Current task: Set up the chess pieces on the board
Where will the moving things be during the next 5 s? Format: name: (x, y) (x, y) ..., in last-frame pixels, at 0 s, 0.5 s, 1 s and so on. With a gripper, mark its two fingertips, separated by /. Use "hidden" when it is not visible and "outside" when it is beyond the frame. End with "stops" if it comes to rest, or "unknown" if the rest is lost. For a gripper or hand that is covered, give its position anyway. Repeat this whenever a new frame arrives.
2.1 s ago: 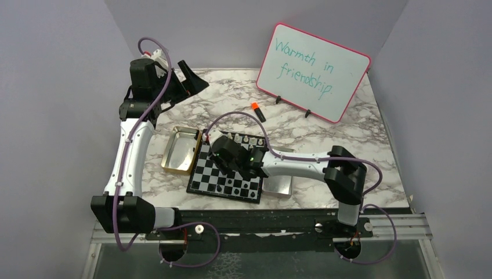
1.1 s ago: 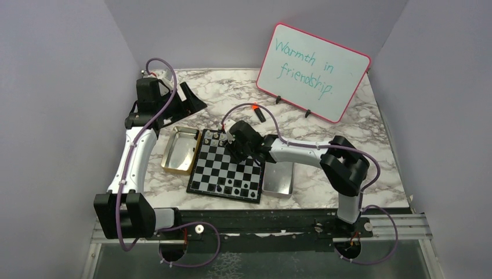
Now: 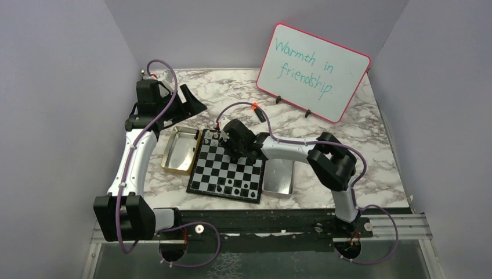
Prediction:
black chess pawn: (234, 160) (234, 160) hidden hidden hidden hidden hidden hidden hidden (235, 145) (234, 143)
robot's left gripper: (192, 113)/(206, 107) (192, 114)/(205, 108) (205, 119)/(215, 117) (207, 126)/(218, 124) (190, 130)/(200, 125) (192, 130)/(201, 125) (192, 130)/(202, 125) (194, 131)/(203, 126) (202, 132)/(209, 128) (225, 136)/(229, 133) (230, 136)/(232, 135)
robot's right gripper: (228, 154)/(231, 150) (227, 153)/(229, 152) (234, 121)/(234, 121) (235, 127)/(238, 127) (223, 155)/(229, 153) (223, 165)/(231, 162) (224, 166)/(230, 164) (224, 167)/(228, 165) (230, 163)/(233, 161) (235, 146)/(237, 143) (231, 144)/(233, 141)

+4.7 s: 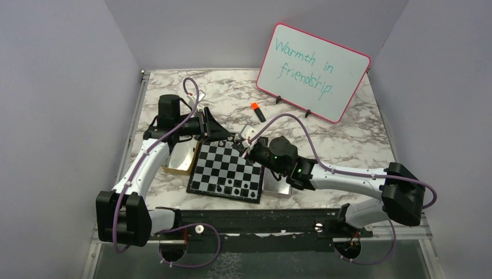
black chess pawn: (234, 143) (234, 143) (234, 143) (234, 143) (226, 146) hidden hidden hidden hidden (214, 181) (214, 181)
robot's left gripper: (228, 136)/(231, 134) (232, 137)/(233, 136) (232, 138)/(233, 137) (233, 141)/(234, 141) (228, 144)/(228, 144) (219, 164)/(219, 164) (213, 176)/(214, 176) (214, 175)/(214, 175) (213, 176)/(214, 176) stops
robot's right gripper: (233, 144)/(235, 141) (231, 144)/(233, 141) (231, 144)/(233, 141) (231, 144)/(233, 141) (233, 163)/(244, 142) (253, 167)/(267, 145) (260, 170)/(274, 148) stops

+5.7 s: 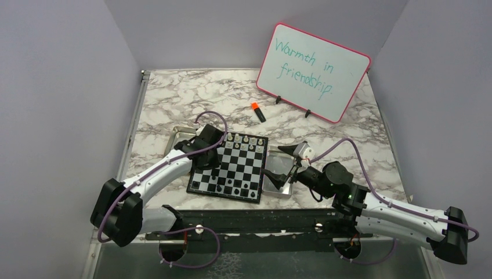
robot's left gripper: (214, 165)/(216, 165) (215, 170)/(216, 170) (215, 175)/(217, 175) (215, 168)/(218, 167) (188, 134)/(192, 132) (188, 134)/(191, 133) (192, 136)/(195, 135) (193, 137)/(196, 135) (188, 140)/(191, 139) (187, 135)/(192, 133) (190, 139)/(195, 137)
robot's right gripper: (262, 168)/(277, 147) (262, 168)/(277, 147) (262, 168)/(277, 147) (261, 169)/(276, 148) (260, 161)/(277, 143) (252, 159)/(269, 141) (247, 159)/(263, 141) stops

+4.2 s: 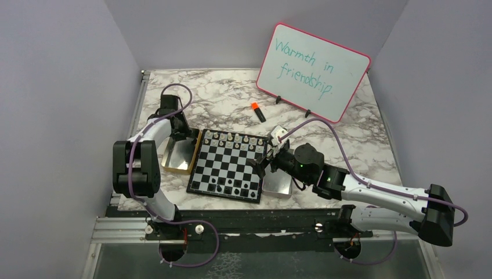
black chess piece: (194, 138) (194, 139) (194, 139) (192, 140) (191, 141) (189, 139) (197, 133) (210, 128) (216, 127) (216, 122) hidden
robot's left gripper: (187, 137)/(191, 136) (189, 136)/(193, 134) (190, 142)/(195, 139) (187, 143)/(192, 142) (187, 141)/(191, 140) (187, 141)/(189, 141) (192, 129)/(194, 128) (210, 126)/(211, 124) (215, 124)/(215, 122) (215, 121)/(216, 119) (215, 124)/(217, 116)
robot's right gripper: (247, 159)/(263, 140) (246, 161)/(262, 141) (245, 160)/(261, 140) (245, 159)/(261, 140) (246, 159)/(262, 139) (246, 158)/(262, 140) (243, 153)/(257, 141) (224, 134)/(229, 131) (214, 130)/(219, 127) (214, 124)/(215, 124) (214, 125)/(214, 125)

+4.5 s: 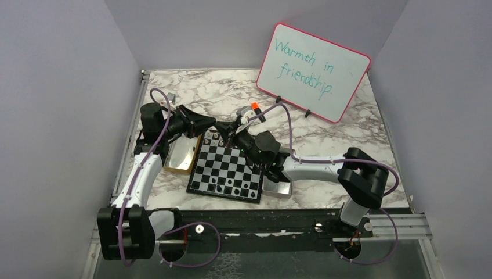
black chess piece: (216, 122) hidden hidden hidden hidden hidden (204, 185) stops
robot's left gripper: (215, 121)/(216, 119) (215, 124)/(217, 116) (195, 116)/(204, 108) (161, 114)/(171, 105) (143, 111)/(153, 101) (145, 109)/(154, 99) (145, 109)/(154, 99) (145, 110)/(155, 100) stops
robot's right gripper: (214, 124)/(215, 124) (214, 125)/(214, 125) (214, 132)/(214, 132) (203, 163)/(203, 162) (202, 174)/(202, 174) (204, 181)/(204, 181) (204, 184)/(204, 184) (203, 185)/(204, 184) (201, 186)/(203, 183) (199, 187)/(201, 185) (199, 184)/(203, 180)

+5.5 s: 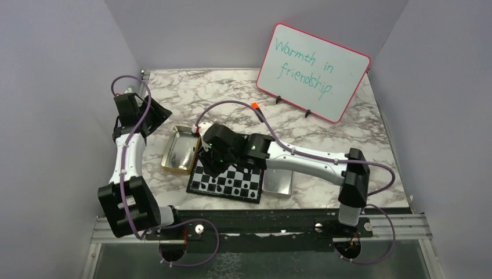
robot's left gripper: (163, 119)/(171, 112) (188, 137)/(193, 134) (186, 136)/(192, 133) (189, 133)/(194, 130) (193, 133)/(198, 130) (192, 132)/(196, 131) (193, 131)/(195, 131) (193, 131)/(194, 131) (190, 131)/(190, 131) (192, 134)/(193, 134) (204, 159)/(204, 159)
robot's right gripper: (206, 172)/(213, 165) (215, 165)/(223, 157) (219, 165)/(227, 158) (221, 167)/(228, 160) (222, 165)/(230, 158) (223, 164)/(230, 157) (224, 164)/(231, 157) (225, 165)/(233, 158) (226, 166)/(234, 159) (230, 166)/(238, 159) (241, 170)/(248, 163)

